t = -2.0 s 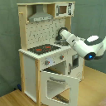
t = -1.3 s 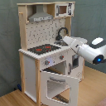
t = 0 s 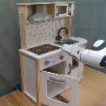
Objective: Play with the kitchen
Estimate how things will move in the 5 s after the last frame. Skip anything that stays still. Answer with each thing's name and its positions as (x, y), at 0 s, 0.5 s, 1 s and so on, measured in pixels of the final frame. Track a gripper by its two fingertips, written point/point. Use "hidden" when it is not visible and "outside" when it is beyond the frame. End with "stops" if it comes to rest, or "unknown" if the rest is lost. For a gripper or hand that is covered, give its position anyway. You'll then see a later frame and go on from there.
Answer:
gripper: (62, 49)/(69, 54) (61, 53)/(68, 58) (60, 59)/(67, 64) (60, 66)/(67, 70) (60, 74)/(66, 78) (59, 79)/(65, 83) (59, 84)/(64, 89) (58, 87)/(63, 92) (59, 91)/(63, 96) (61, 92)/(65, 98) (63, 91)/(67, 97)

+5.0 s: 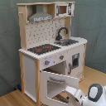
white oven door with window: (59, 91) (59, 91) (59, 91) (59, 90) (60, 88) (58, 85) (55, 82) (53, 81) stops
gripper: (63, 91)/(67, 97) (63, 89)/(67, 96) (65, 91)/(65, 91) (66, 90)/(66, 90) (67, 86)/(67, 86) (65, 81)/(65, 81) (63, 77)/(63, 77) (60, 74)/(60, 74) (59, 71)/(61, 78) (59, 72)/(61, 79) (59, 71)/(62, 78)

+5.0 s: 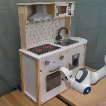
gripper: (59, 71)/(62, 78) (59, 69)/(62, 76) (57, 66)/(59, 72) (53, 64)/(55, 70) (51, 64)/(52, 70) (50, 63)/(51, 70) (48, 62)/(48, 69) (46, 61)/(47, 67) (46, 60)/(48, 67) (46, 61)/(49, 67) (47, 60)/(49, 66)

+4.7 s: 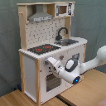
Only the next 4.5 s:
gripper: (46, 61)/(49, 67) (47, 62)/(49, 65) (48, 63)/(48, 63) stops

